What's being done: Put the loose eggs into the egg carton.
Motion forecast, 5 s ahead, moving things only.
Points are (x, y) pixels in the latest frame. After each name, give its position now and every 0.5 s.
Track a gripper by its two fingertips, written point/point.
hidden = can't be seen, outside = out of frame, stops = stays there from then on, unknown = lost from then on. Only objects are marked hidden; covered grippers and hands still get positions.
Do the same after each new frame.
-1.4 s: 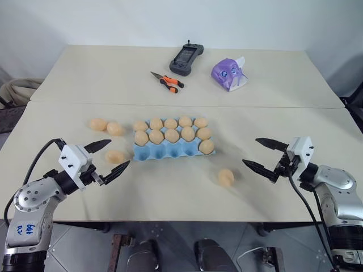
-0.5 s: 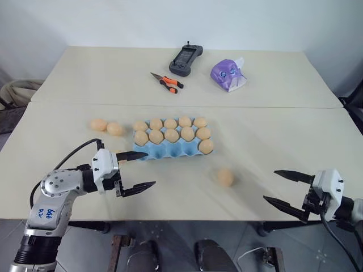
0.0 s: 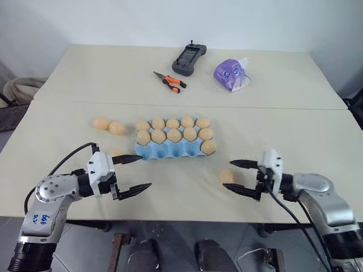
brown egg: (227, 178) (214, 167) (201, 155) (192, 147) (191, 147) (191, 148) (193, 148) (197, 148) stops
brown egg: (117, 156) (116, 157) (115, 157) (117, 156) (116, 157) (115, 158) (113, 156) (159, 141) (180, 146) (183, 149) (184, 149)
brown egg: (117, 128) (116, 128) (115, 129) (116, 129) (116, 129) (116, 129) (118, 129) (124, 127) stops
brown egg: (101, 123) (100, 123) (98, 124) (100, 124) (100, 124) (99, 124) (101, 124) (108, 122) (109, 121) stops
left gripper: (143, 157)/(152, 184) (136, 156)/(148, 180) (129, 155)/(144, 176) (116, 151)/(136, 169) (116, 150)/(133, 164) (116, 149)/(131, 159) (115, 145)/(128, 152) (165, 131)/(175, 143) (184, 129)/(195, 149) (155, 126)/(170, 144) (114, 124)/(136, 134)
right gripper: (229, 162)/(222, 184) (215, 151)/(208, 173) (200, 139)/(193, 161) (195, 128)/(187, 151) (205, 139)/(196, 163) (215, 151)/(205, 176) (223, 160)/(213, 186) (234, 157)/(221, 180) (240, 155)/(223, 177) (235, 152)/(220, 175) (229, 149)/(216, 172)

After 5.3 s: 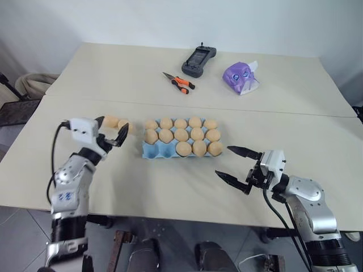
brown egg: (126, 126) (127, 127) (128, 126) (135, 126) (152, 137) (164, 148) stops
brown egg: (111, 121) hidden hidden hidden (111, 121) (107, 122) (106, 122) (105, 122) (105, 122) (110, 126) (128, 140)
left gripper: (105, 116)/(128, 122) (114, 119)/(135, 124) (121, 120)/(141, 125) (129, 120)/(144, 126) (150, 129)/(161, 141) (141, 136)/(155, 151) (86, 136)/(110, 147) (92, 126)/(114, 134) (98, 117)/(118, 121) (111, 119)/(125, 125) (135, 131)/(144, 143)
right gripper: (226, 147)/(214, 171) (228, 149)/(215, 171) (230, 149)/(216, 171) (232, 150)/(217, 171) (236, 150)/(221, 172) (237, 149)/(222, 171) (228, 151)/(216, 177) (225, 150)/(213, 175) stops

